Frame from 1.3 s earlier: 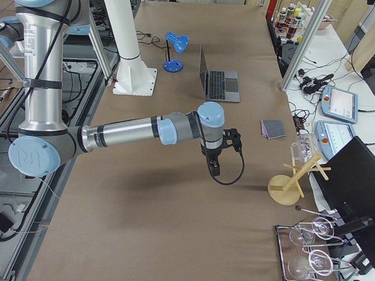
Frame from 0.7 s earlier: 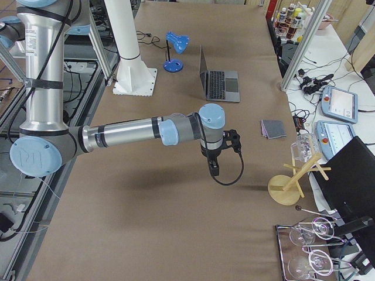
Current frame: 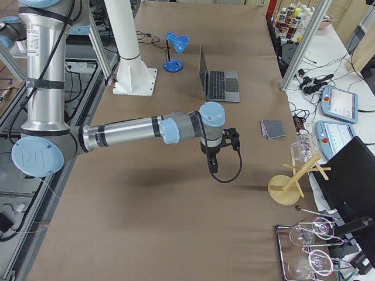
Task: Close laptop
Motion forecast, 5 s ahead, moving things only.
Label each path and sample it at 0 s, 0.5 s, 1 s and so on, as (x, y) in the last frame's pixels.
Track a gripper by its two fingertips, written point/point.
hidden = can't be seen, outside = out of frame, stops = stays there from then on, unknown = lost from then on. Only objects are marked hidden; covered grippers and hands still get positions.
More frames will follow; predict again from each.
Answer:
left gripper: (214, 173)/(214, 170) (212, 162)/(212, 159) (208, 141)/(208, 138) (198, 102)/(198, 100) (194, 86)/(194, 84) (192, 73)/(192, 71) (198, 74)/(198, 72) (205, 75)/(205, 73) (215, 77)/(215, 74) (224, 78)/(224, 76) (231, 82)/(231, 80)
right gripper: outside outside outside (203, 12)/(203, 10) (197, 23)/(197, 21) (194, 33)/(194, 31) (199, 38)/(199, 37) (204, 43)/(204, 41) (211, 47)/(211, 45) (218, 51)/(218, 49) (227, 56)/(227, 54)

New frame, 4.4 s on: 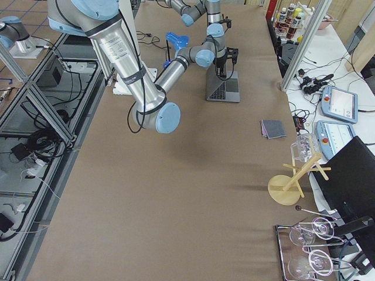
left gripper: (221, 77)/(221, 75) (229, 81)/(229, 79) (236, 86)/(236, 84) (239, 94)/(239, 92) (246, 105)/(246, 103) (253, 117)/(253, 114) (252, 136)/(252, 134) (246, 161)/(246, 159) (240, 186)/(240, 183) (238, 191)/(238, 189) (237, 192)/(237, 190)
right gripper: (216, 50)/(216, 48) (225, 55)/(225, 53) (232, 60)/(232, 58) (235, 63)/(235, 61) (233, 50)/(233, 48) (231, 37)/(231, 35) outside outside outside outside outside

